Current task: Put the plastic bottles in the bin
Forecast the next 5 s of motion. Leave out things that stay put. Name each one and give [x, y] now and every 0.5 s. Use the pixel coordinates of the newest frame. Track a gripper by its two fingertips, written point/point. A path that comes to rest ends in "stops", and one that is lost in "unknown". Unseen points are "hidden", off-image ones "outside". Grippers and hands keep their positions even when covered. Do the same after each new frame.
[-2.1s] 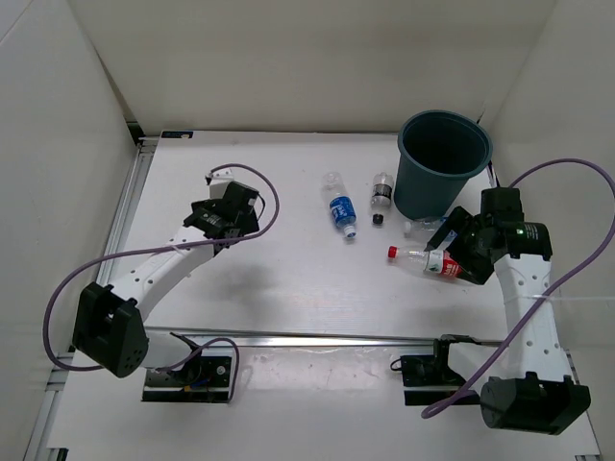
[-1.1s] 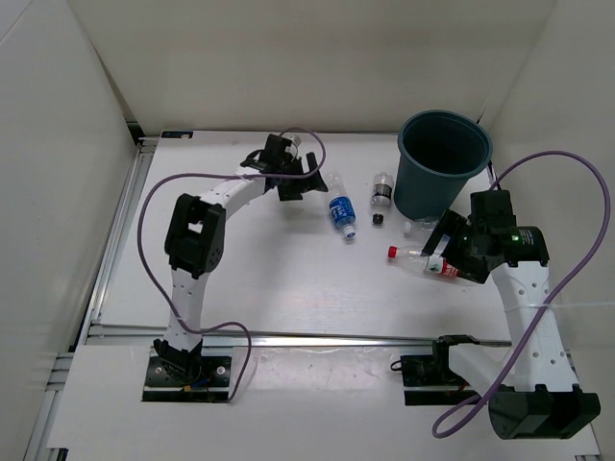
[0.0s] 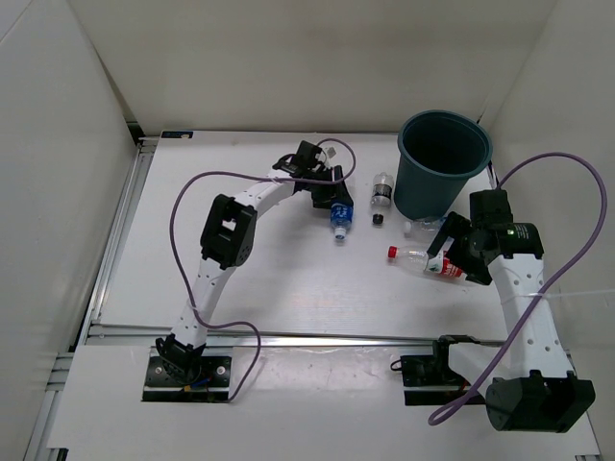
blue-label water bottle: [341, 206] [324, 129] [359, 79] [409, 91] [407, 90] [415, 102] [432, 130] [444, 154] [439, 154] [445, 155] [449, 158]
robot's left gripper: [335, 209]/[350, 204] [320, 136]/[336, 128] [352, 73]/[366, 65] [407, 94]/[426, 95] [397, 85]/[419, 91] [401, 103]/[421, 109] [420, 121]/[448, 132] [325, 84]/[351, 84] [335, 170]/[349, 162] [349, 175]/[363, 166] [368, 196]/[383, 189]
robot's right gripper: [433, 257]/[467, 276] [435, 258]/[469, 278] [440, 248]/[473, 271] [431, 251]/[463, 269] [410, 283]/[437, 286] [410, 262]/[438, 272] [411, 262]/[440, 271] [414, 270]/[444, 278] [415, 273]/[446, 281] [412, 268]/[444, 278] [413, 267]/[446, 276]

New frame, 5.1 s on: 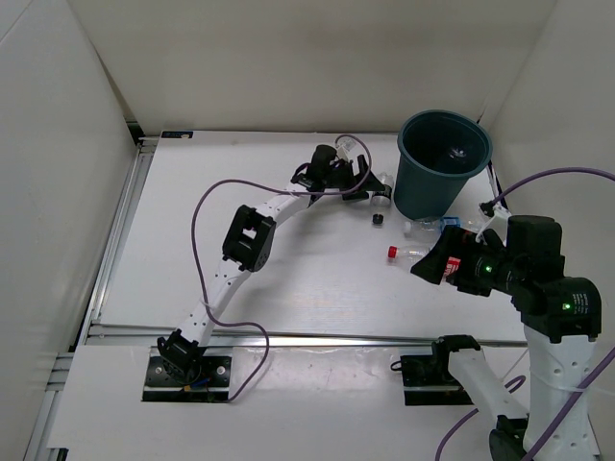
small black-label bottle: [381, 197] [382, 197] [384, 199] [376, 186] [368, 137] [396, 101] [413, 100] [425, 127] [434, 157] stops
robot's left gripper: [369, 196]/[384, 189] [375, 198]/[391, 191] [380, 201]/[389, 195] [370, 205]/[379, 199] [361, 136]/[371, 131] [386, 92]/[398, 90] [410, 101]/[424, 102] [416, 122]/[431, 126] [412, 129]/[438, 137] [325, 139]/[360, 144] [263, 170]/[300, 175]
robot's right gripper: [414, 267]/[446, 276] [415, 267]/[449, 276] [417, 267]/[451, 276] [418, 266]/[452, 276] [423, 268]/[458, 278] [424, 267]/[459, 278] [425, 257]/[461, 268] [424, 247]/[460, 258] [426, 242]/[463, 252] [417, 263]/[458, 271] [383, 279]/[405, 254]

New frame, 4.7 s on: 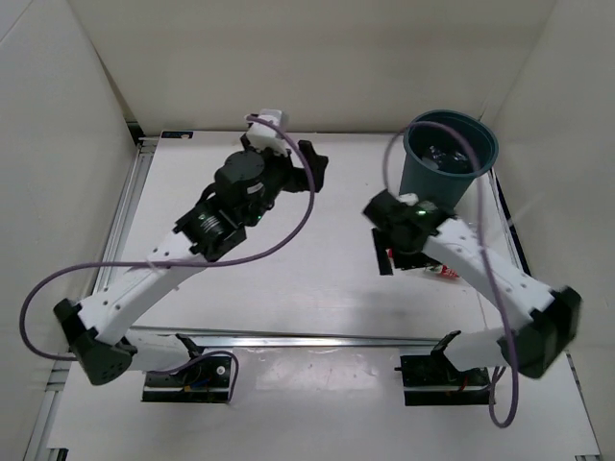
red-label bottle with red cap: [430, 261] hidden [430, 261] hidden [430, 265] [402, 263] [366, 218] [400, 133] [450, 110] [444, 146] [444, 146]
robot's left gripper: [288, 151]/[325, 157] [257, 191]/[293, 195] [249, 199]/[285, 202] [233, 218]/[269, 220] [227, 227]/[264, 228] [223, 227]/[259, 226] [219, 226]/[255, 224] [217, 225]/[254, 224] [215, 232]/[252, 230] [222, 229]/[258, 226] [225, 231]/[261, 227]
robot's right gripper: [395, 271]/[433, 264] [394, 280]/[413, 253] [408, 278]/[426, 253] [416, 264]/[436, 242] [415, 264]/[436, 244] [399, 263]/[416, 250] [318, 208]/[337, 198] [435, 88]/[461, 94] [445, 93]/[482, 103] [502, 141]/[522, 177] [466, 233]/[462, 270]

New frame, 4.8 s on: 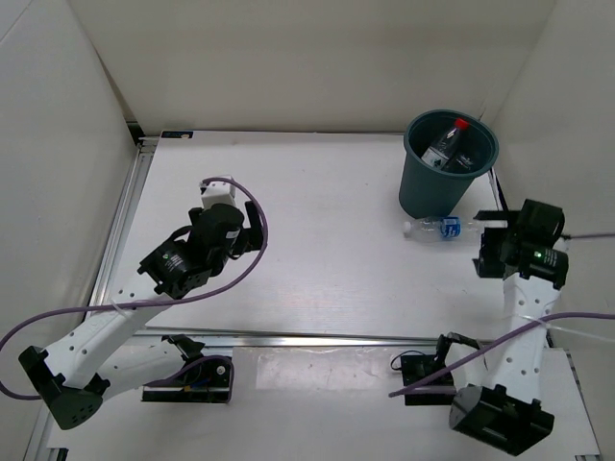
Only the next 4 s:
clear bottle with blue label: [445, 228] [445, 228] [445, 228] [445, 228] [445, 235] [440, 183] [443, 141] [452, 119] [426, 140]
robot's left gripper: [226, 232]/[261, 228] [223, 236]/[258, 232] [225, 237]/[261, 233] [230, 236]/[264, 233] [223, 229]/[257, 225] [223, 227]/[257, 223] [227, 224]/[262, 221] [220, 223]/[256, 219] [218, 225]/[253, 218]
robot's right gripper: [478, 219]/[477, 257] [470, 223]/[468, 257] [472, 208]/[473, 239] [455, 218]/[460, 247] [446, 230]/[450, 247] [422, 208]/[432, 227] [464, 74]/[474, 94] [457, 88]/[484, 111] [441, 128]/[471, 150]

